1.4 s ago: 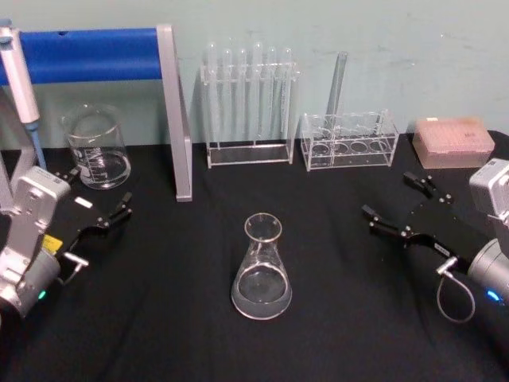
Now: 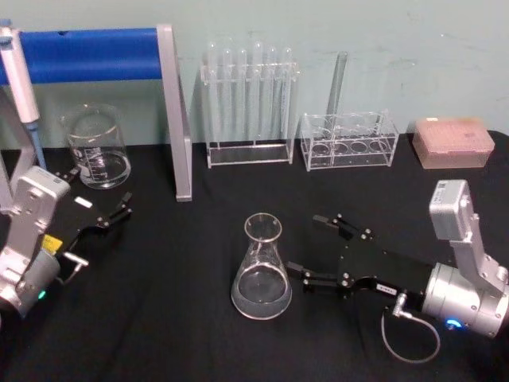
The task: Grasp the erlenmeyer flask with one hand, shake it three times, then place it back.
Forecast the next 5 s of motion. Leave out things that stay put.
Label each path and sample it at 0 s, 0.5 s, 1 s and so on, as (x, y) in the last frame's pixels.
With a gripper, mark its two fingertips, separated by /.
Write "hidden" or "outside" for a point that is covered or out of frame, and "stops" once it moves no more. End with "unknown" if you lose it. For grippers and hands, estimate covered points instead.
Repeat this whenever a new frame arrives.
glass erlenmeyer flask: (262, 271) (262, 271) (262, 271) (262, 271) (262, 271) (262, 271) (262, 271) (262, 271) (262, 263) (259, 249) (275, 197)
robot's right gripper: (293, 267)/(318, 223) (270, 270)/(293, 225) (255, 266)/(278, 222) (252, 261)/(274, 218) (252, 261)/(274, 218) (252, 261)/(274, 218) (252, 260)/(274, 217) (254, 254)/(270, 222) (258, 248)/(268, 228) (257, 226)/(269, 209) (267, 162)/(287, 148)

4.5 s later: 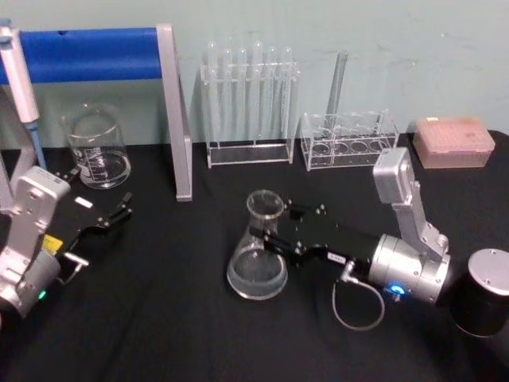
glass erlenmeyer flask: (259, 249) (275, 197) (317, 185) (310, 194) (237, 213) (287, 194) (282, 194) (255, 200) (229, 207) (295, 198) (361, 189)
robot's right gripper: (257, 226)/(269, 209) (267, 162)/(287, 148) (334, 155)/(358, 147) (319, 161)/(343, 152) (220, 191)/(241, 175) (279, 167)/(301, 155) (364, 156)/(389, 149) (308, 163)/(332, 154) (224, 181)/(246, 167) (267, 166)/(290, 155) (366, 162)/(391, 155)

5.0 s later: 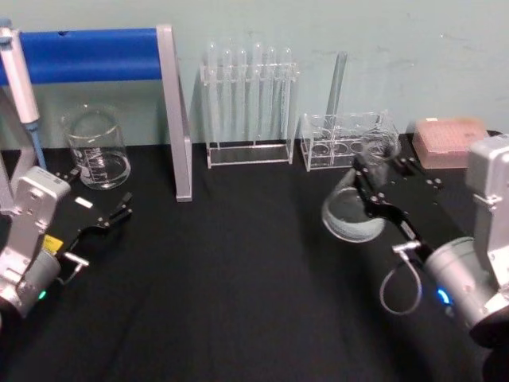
glass erlenmeyer flask: (361, 189) (346, 198) (253, 216) (261, 210) (355, 195) (356, 193) (309, 198) (269, 208) (253, 219) (252, 230) (254, 244)
robot's right gripper: (366, 162)/(391, 155) (354, 168)/(378, 160) (238, 193)/(259, 179) (252, 184)/(274, 170) (367, 166)/(393, 159) (377, 163)/(403, 157) (276, 173)/(299, 161) (247, 185)/(269, 170) (250, 189)/(271, 174) (246, 202)/(265, 186) (248, 221)/(266, 203)

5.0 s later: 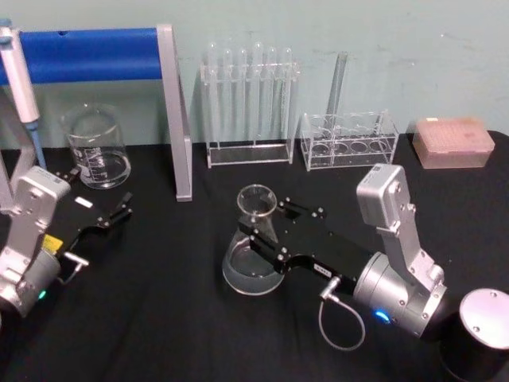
glass erlenmeyer flask: (254, 244) (253, 255) (256, 259) (259, 265) stops
robot's right gripper: (248, 221)/(266, 203) (247, 234)/(263, 215) (250, 239)/(265, 220) (252, 245)/(267, 226) (253, 245)/(269, 227) (254, 246)/(270, 228) (253, 246)/(268, 228) (253, 246)/(269, 228) (251, 249)/(270, 226) (245, 258)/(278, 219) (245, 258)/(278, 219)

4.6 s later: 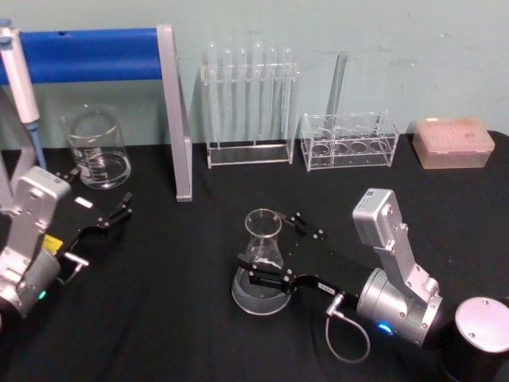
robot's right gripper: (245, 258)/(278, 219) (245, 258)/(278, 218) (255, 259)/(289, 220) (294, 270)/(329, 232) (352, 194)/(398, 172) (356, 192)/(401, 177) (346, 209)/(390, 194) stops

